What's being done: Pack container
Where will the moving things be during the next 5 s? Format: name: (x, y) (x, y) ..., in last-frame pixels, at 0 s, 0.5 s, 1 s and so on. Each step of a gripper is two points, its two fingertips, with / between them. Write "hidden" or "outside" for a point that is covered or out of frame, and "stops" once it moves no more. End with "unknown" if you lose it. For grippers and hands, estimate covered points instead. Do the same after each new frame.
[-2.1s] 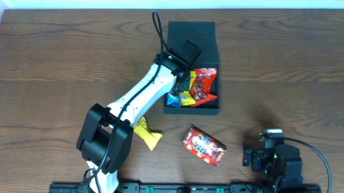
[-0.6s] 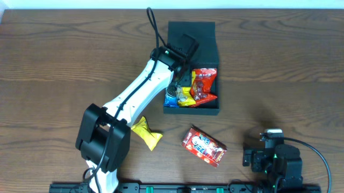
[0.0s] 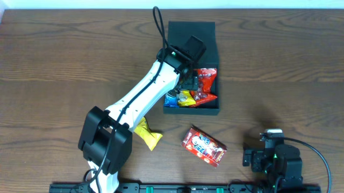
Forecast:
robot's left gripper: (162, 83)/(188, 84) (162, 90)/(187, 90) (167, 91)/(191, 90) (169, 91)/(193, 90) (162, 90)/(187, 91) (169, 111)/(197, 111) (193, 145)/(219, 136) (198, 148)/(216, 129) (193, 150)/(210, 132) (194, 154)/(211, 136) (196, 155)/(212, 138)

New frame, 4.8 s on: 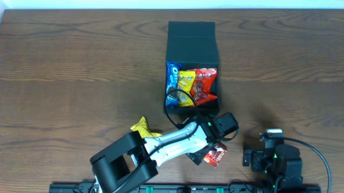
red Hello Panda box: (204, 146) (204, 146) (204, 146) (205, 146) (205, 146) (205, 145) (206, 132) (203, 114) (194, 98) (192, 90) (197, 89)
robot's left gripper: (196, 155)/(212, 138) (199, 153)/(211, 140) (200, 152)/(209, 142) (201, 150)/(208, 143) (202, 150)/(207, 144) (203, 149)/(209, 144) (200, 138)/(206, 135) (193, 106)/(199, 107) (178, 86)/(184, 88) (192, 89)/(197, 91) (192, 88)/(197, 90)

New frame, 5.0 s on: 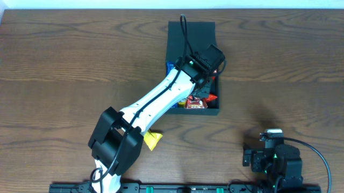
red Hello Panda box: (197, 89) (194, 89) (191, 89) (190, 88) (189, 88) (189, 88) (188, 87) hidden (188, 87) stops
robot's left gripper: (192, 88)/(197, 90) (187, 85)/(193, 86) (182, 87)/(193, 90) (179, 81)/(201, 86) (163, 75)/(188, 81) (159, 81)/(182, 82) (159, 86)/(180, 87) (165, 76)/(188, 78) (155, 87)/(181, 87) (139, 126)/(166, 117) (147, 140)/(167, 123)

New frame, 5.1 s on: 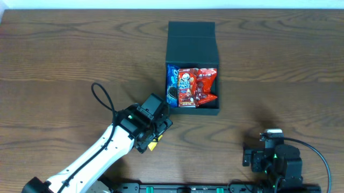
small yellow candy packet: (146, 133) (146, 133) (146, 133) (146, 133) (146, 133) (147, 133) (147, 133) (147, 133) (147, 133) (147, 133) (147, 121)
robot's left gripper: (147, 141)/(165, 124) (140, 147)/(158, 130) (134, 143)/(154, 128) (134, 139)/(153, 124) (134, 140)/(153, 125) (136, 138)/(150, 127) (138, 136)/(148, 128) (139, 135)/(147, 129) (141, 134)/(146, 130) (141, 134)/(145, 131) (140, 121)/(144, 118)

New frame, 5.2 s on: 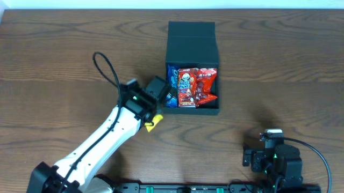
small yellow candy packet: (147, 114) (164, 95) (189, 89) (206, 86) (210, 89) stops
robot's left gripper: (140, 110)/(144, 108) (160, 84)/(164, 83) (197, 74)/(201, 75) (203, 80)/(207, 81) (207, 82)/(212, 84) (202, 77)/(215, 80) (185, 56)/(211, 62) (191, 64)/(216, 72) (160, 46)/(189, 52) (125, 52)/(156, 54) (119, 87)/(149, 91)

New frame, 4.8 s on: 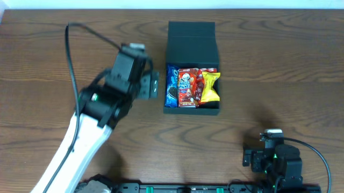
robot's left gripper: (121, 75)/(151, 78) (123, 91)/(152, 95) (126, 91)/(155, 96) (129, 88)/(158, 93) (136, 72)/(162, 74) (139, 48)/(162, 46) (138, 38)/(157, 33) (146, 32)/(161, 22) (155, 41)/(170, 31) (154, 48)/(170, 38) (165, 46)/(181, 38)
robot's right gripper: (245, 144)/(272, 143) (245, 144)/(272, 143) (245, 144)/(273, 143) (247, 118)/(275, 119) (244, 109)/(268, 107) (243, 101)/(267, 101) (245, 94)/(272, 101) (234, 97)/(261, 102) (236, 98)/(264, 104) stops

